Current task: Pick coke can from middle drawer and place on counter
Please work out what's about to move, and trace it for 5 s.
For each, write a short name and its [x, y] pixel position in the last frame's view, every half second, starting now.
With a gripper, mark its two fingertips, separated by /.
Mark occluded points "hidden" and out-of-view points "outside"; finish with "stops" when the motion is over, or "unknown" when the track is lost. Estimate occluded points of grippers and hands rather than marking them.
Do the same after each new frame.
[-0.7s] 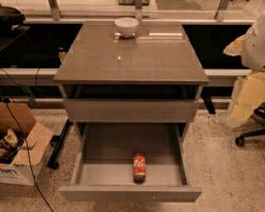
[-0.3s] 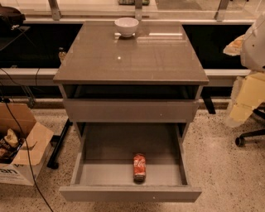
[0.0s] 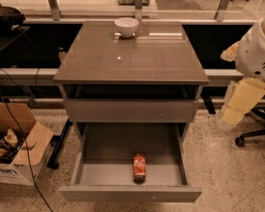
robot gripper with yellow fingers: [223, 127]/[222, 57] [204, 136]/[213, 76] [193, 142]/[205, 92] [185, 146]/[199, 103] [173, 146]/[192, 110] [162, 147]/[185, 119] [156, 149]/[180, 127] [151, 150]/[176, 133] [148, 151]/[174, 135] [140, 151]/[170, 143] [131, 154]/[166, 152]

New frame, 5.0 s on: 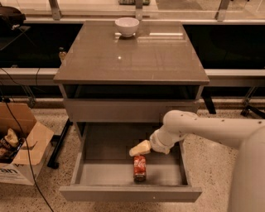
red coke can: [140, 167] [140, 167] [140, 167] [142, 166] [144, 161] [153, 149] [171, 135] [187, 105] [192, 87] [190, 79] [177, 71]
robot gripper with yellow fingers: [131, 154]/[166, 152] [130, 158]/[162, 161] [129, 163]/[157, 169] [135, 165]/[153, 168] [137, 160]/[154, 163] [144, 150]/[161, 151] [161, 137]/[174, 133] [175, 109]/[186, 102] [181, 92]/[190, 84] [179, 84]/[188, 76] [167, 75]/[176, 68]

